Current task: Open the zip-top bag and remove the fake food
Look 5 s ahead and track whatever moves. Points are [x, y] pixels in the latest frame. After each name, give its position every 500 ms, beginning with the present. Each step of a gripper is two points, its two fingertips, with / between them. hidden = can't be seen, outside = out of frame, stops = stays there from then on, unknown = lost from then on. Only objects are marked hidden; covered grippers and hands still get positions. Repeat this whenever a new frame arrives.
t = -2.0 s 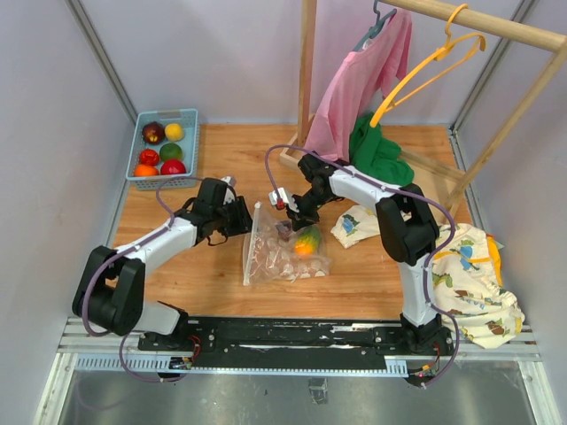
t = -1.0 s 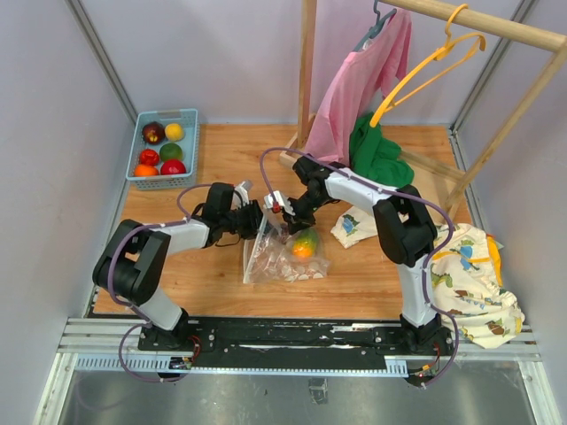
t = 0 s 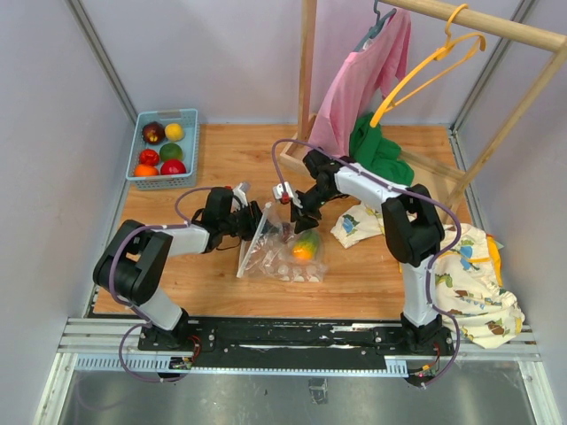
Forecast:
small dark fake plum: [285, 231] [284, 231] [279, 233] [277, 234] [276, 234] [275, 234] [274, 236] [273, 239] [272, 243] [270, 248] [269, 253]
robot's left gripper: [273, 233]/[278, 231] [275, 236]/[276, 236] [273, 241]/[283, 237] [275, 240]/[285, 235] [275, 240]/[287, 234] [275, 239]/[283, 236] [274, 240]/[285, 237] [271, 244]/[281, 241] [269, 247]/[279, 244] [272, 242]/[281, 239] [275, 241]/[284, 238]
robot's right gripper: [295, 233]/[291, 224] [293, 233]/[288, 223] [290, 233]/[289, 229] [288, 233]/[288, 232] [286, 233]/[286, 233] [283, 233]/[283, 232] [285, 234]/[283, 226] [287, 234]/[287, 233] [286, 236]/[286, 235] [282, 237]/[282, 236] [275, 238]/[275, 237]

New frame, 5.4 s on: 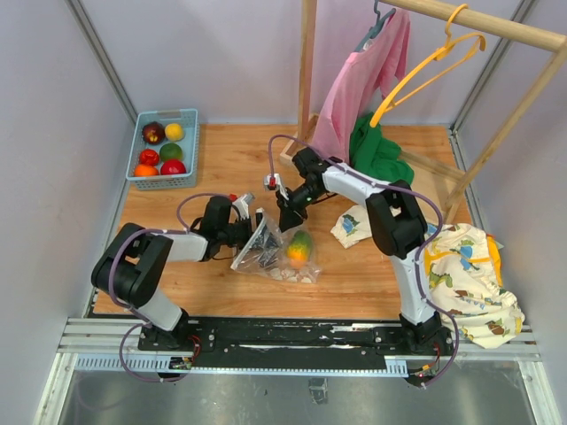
orange-green fake mango: [299, 249] [301, 251] [301, 260] [300, 263] [301, 258] [302, 258] [302, 250] stops
small dark fake plum: [268, 258] [269, 262] [270, 269] [270, 270] [270, 265] [273, 262] [259, 249] [240, 234] [211, 206] [187, 179] [167, 157]
robot's left gripper: [269, 247]/[281, 245] [262, 247]/[276, 247] [263, 251]/[277, 251] [264, 258]/[278, 257] [262, 263]/[276, 262] [267, 262]/[276, 261] [256, 244]/[266, 241] [240, 230]/[249, 225] [210, 209]/[219, 203] [170, 164]/[178, 156] [151, 148]/[160, 139]
robot's right gripper: [280, 231]/[279, 228] [286, 226]/[284, 215] [296, 259]/[291, 252] [289, 278]/[283, 265] [282, 270]/[281, 265] [283, 269]/[281, 265] [289, 260]/[285, 247] [295, 255]/[292, 241] [300, 258]/[295, 244] stops

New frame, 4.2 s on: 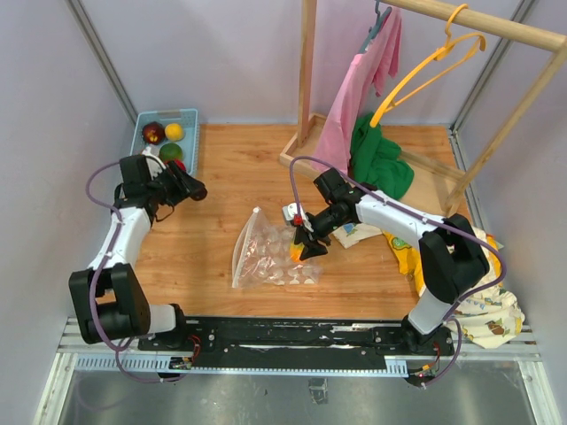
small dark fake plum: [198, 192] [179, 170] [159, 148] [169, 141] [184, 135] [186, 141] stops
robot's left gripper: [193, 192]/[202, 184] [162, 154]/[170, 146] [151, 147]/[159, 138] [165, 143]/[173, 134] [177, 135]/[184, 126] [172, 137]/[187, 117] [155, 129]/[177, 111] [149, 142]/[172, 128] [180, 181]/[197, 170] [199, 210]/[211, 199] [212, 223]/[220, 214]
robot's right gripper: [300, 259]/[295, 245] [300, 259]/[295, 245] [301, 255]/[296, 241] [300, 254]/[296, 240] [300, 254]/[296, 241] [300, 254]/[296, 241] [300, 253]/[296, 239] [303, 257]/[298, 243] [308, 255]/[302, 240] [311, 257]/[306, 242] [311, 255]/[307, 239]

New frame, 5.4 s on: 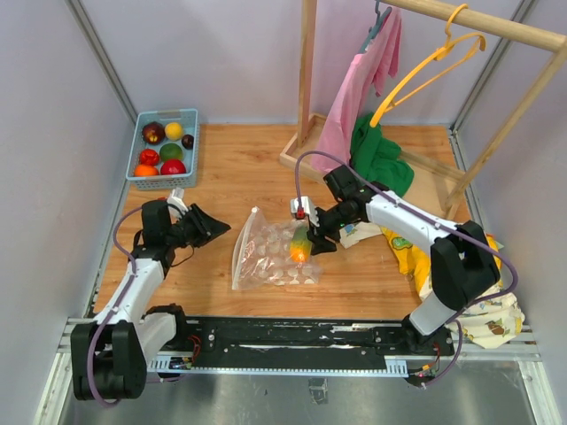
orange-green fake mango: [300, 244] [299, 245] [298, 245] [295, 247] [294, 249] [293, 251] [291, 254] [285, 253] [283, 252] [280, 251] [280, 246]
robot's left gripper: [226, 229]/[229, 226] [247, 243]/[250, 240] [264, 248]/[269, 245] [275, 249]/[277, 248] [279, 249]/[284, 245] [282, 247]/[290, 241] [282, 254]/[294, 246] [283, 255]/[295, 247] [284, 254]/[294, 248] [280, 253]/[290, 246] [281, 247]/[290, 239]
robot's right gripper: [312, 253]/[310, 238] [313, 251]/[313, 238] [310, 245]/[310, 238] [308, 247]/[308, 241] [307, 248]/[307, 242] [305, 250]/[305, 245] [301, 251]/[301, 249] [296, 251]/[296, 250] [296, 249]/[296, 247] [302, 249]/[302, 234] [299, 264]/[297, 251]

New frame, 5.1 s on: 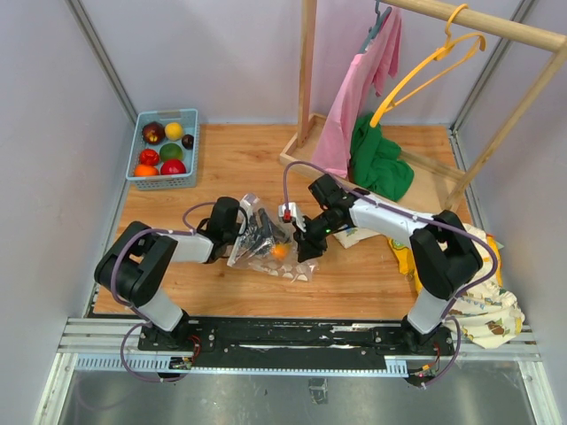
clear zip-top bag: [270, 243] [283, 233] [286, 229] stops
orange-green fake mango: [280, 244] [272, 239] [255, 233] [234, 220] [210, 197] [191, 175] [176, 157] [165, 139] [161, 131] [165, 130] [172, 131]
robot's left gripper: [280, 247]/[289, 239] [272, 243]/[281, 235] [258, 235]/[267, 227] [235, 228]/[245, 220] [206, 199]/[219, 192] [186, 178]/[199, 169] [171, 160]/[183, 149] [159, 143]/[171, 131] [154, 133]/[166, 122] [158, 135]/[169, 123] [164, 136]/[180, 121]
robot's right gripper: [298, 260]/[298, 255] [307, 241]/[307, 240] [318, 231]/[318, 230] [318, 233]/[321, 222] [313, 236]/[316, 218] [314, 235]/[316, 217] stops

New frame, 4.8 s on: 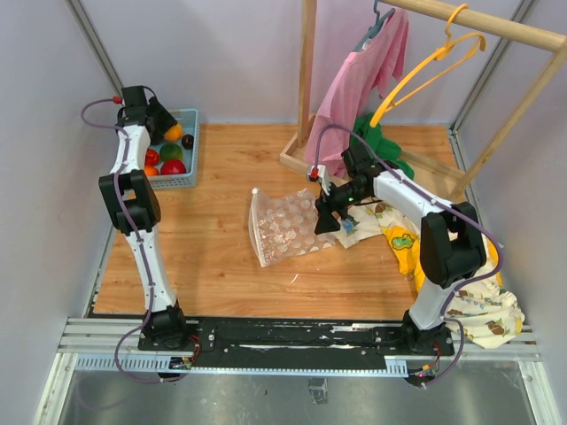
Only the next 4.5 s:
yellow clothes hanger: [431, 66] [431, 66] [431, 66] [431, 66] [435, 66] [444, 66] [454, 65] [457, 71] [448, 68] [448, 67]
robot's left gripper: [163, 134]/[174, 123] [162, 134]/[181, 118] [154, 128]/[176, 112] [146, 137]/[168, 121] [154, 146]/[173, 133] [177, 139]/[195, 130] [174, 126]/[196, 119] [179, 124]/[199, 118] [183, 115]/[207, 114] [186, 114]/[209, 114]
robot's right gripper: [316, 232]/[318, 217] [316, 232]/[318, 217] [316, 231]/[319, 215] [319, 226]/[321, 208] [328, 221]/[331, 203] [346, 219]/[351, 193] [367, 207]/[379, 175] [372, 216]/[383, 180] [372, 164]/[400, 134] [381, 138]/[416, 122]

